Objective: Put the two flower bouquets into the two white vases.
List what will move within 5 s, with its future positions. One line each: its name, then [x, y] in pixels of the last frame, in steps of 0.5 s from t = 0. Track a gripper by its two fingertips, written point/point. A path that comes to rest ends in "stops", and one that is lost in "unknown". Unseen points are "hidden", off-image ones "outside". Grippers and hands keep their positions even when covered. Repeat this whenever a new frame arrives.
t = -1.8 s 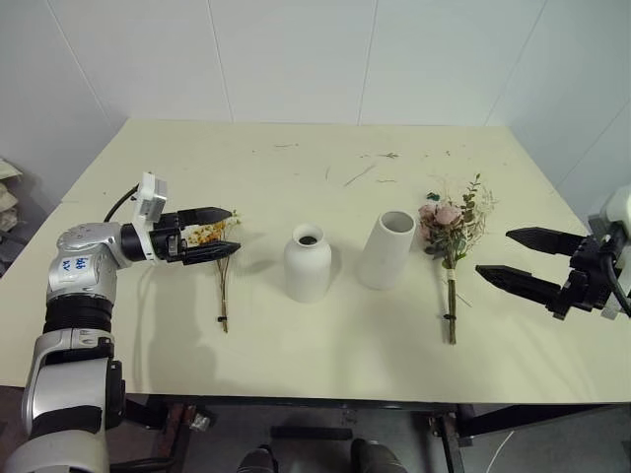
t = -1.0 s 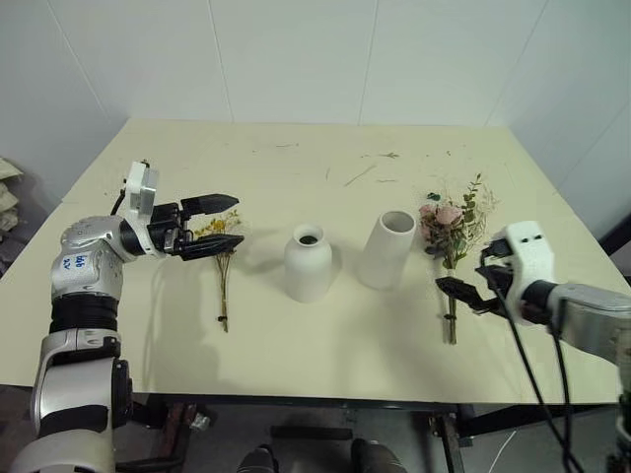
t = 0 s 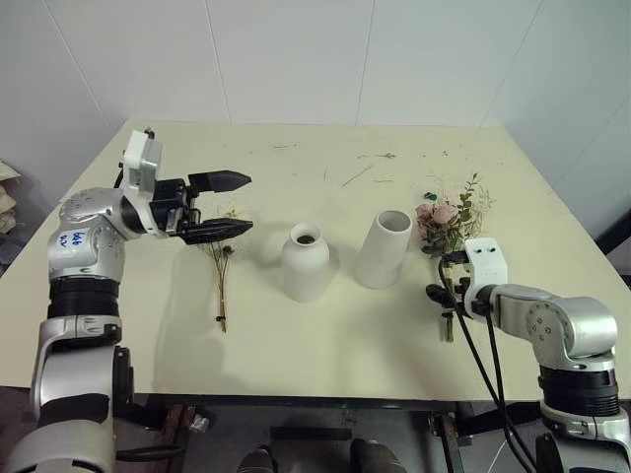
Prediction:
pink rose bouquet: [453, 239] [446, 231] [511, 74] [428, 30] [395, 59] [400, 84] [390, 116] [370, 131] [370, 136] stops
left gripper: [251, 179]/[253, 224] [258, 179]/[260, 221] [267, 176]/[269, 217] [266, 176]/[268, 217] [266, 183]/[267, 225] [266, 183]/[267, 225] [269, 176]/[271, 218] [272, 175]/[274, 216] [248, 178]/[267, 203] [227, 211]/[250, 224] [224, 255]/[236, 262]
right gripper: [456, 284]/[426, 289] [456, 273]/[450, 276] [511, 150]/[501, 153] [426, 100]/[414, 102] [395, 143]/[383, 145] [397, 168]/[384, 170] [408, 160]/[370, 177] [412, 192]/[373, 224] [408, 226]/[389, 276] [402, 240]/[398, 296] [401, 238]/[399, 288]

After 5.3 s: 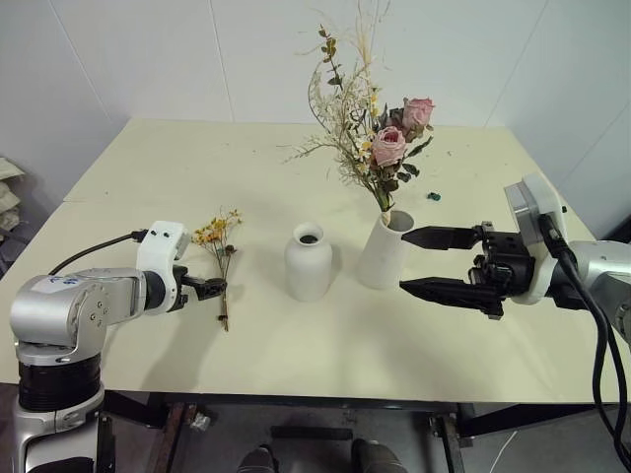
pink rose bouquet: [375, 138] [378, 138] [382, 139] [386, 139] [386, 139] [386, 139] [386, 139] [386, 139] [389, 140] [392, 143] [396, 144]
yellow dried flower bouquet: [220, 260] [225, 253] [231, 244] [238, 236] [250, 80] [281, 44] [316, 67] [323, 97] [342, 121] [330, 134] [333, 130]
left gripper: [223, 281]/[227, 285] [222, 277]/[225, 282] [224, 269]/[228, 274] [226, 261]/[231, 265] [247, 148]/[253, 152] [286, 123]/[292, 128] [319, 148]/[325, 154] [326, 169]/[331, 173] [333, 194]/[338, 203] [325, 206]/[331, 227] [313, 195]/[324, 232]
right gripper: [400, 237]/[399, 284] [399, 238]/[395, 285] [400, 239]/[394, 286] [400, 240]/[393, 287] [410, 239]/[397, 283] [419, 243]/[400, 288] [417, 238]/[398, 283] [419, 236]/[396, 278] [420, 240]/[397, 280] [421, 239]/[398, 279] [423, 235]/[399, 276]

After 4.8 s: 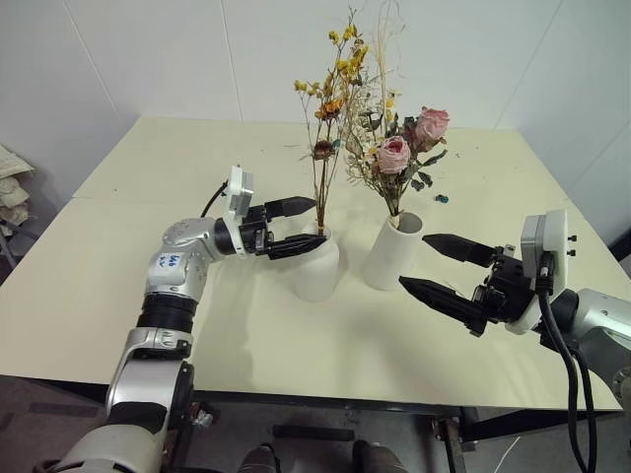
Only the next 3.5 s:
pink rose bouquet: [393, 144] [400, 145] [395, 145] [392, 157] [391, 166] stops
yellow dried flower bouquet: [330, 130] [336, 131] [327, 130] [326, 141] [324, 161] [317, 183] [312, 200] [310, 201]
left gripper: [317, 202]/[327, 237] [308, 184]/[318, 224] [331, 186]/[336, 204] [337, 196]/[340, 203] [334, 209]/[335, 216] [333, 220]/[334, 230] [321, 205]/[326, 238] [303, 186]/[309, 225]
right gripper: [422, 237]/[398, 279] [425, 231]/[401, 272] [431, 238]/[406, 279] [435, 240]/[409, 282] stops

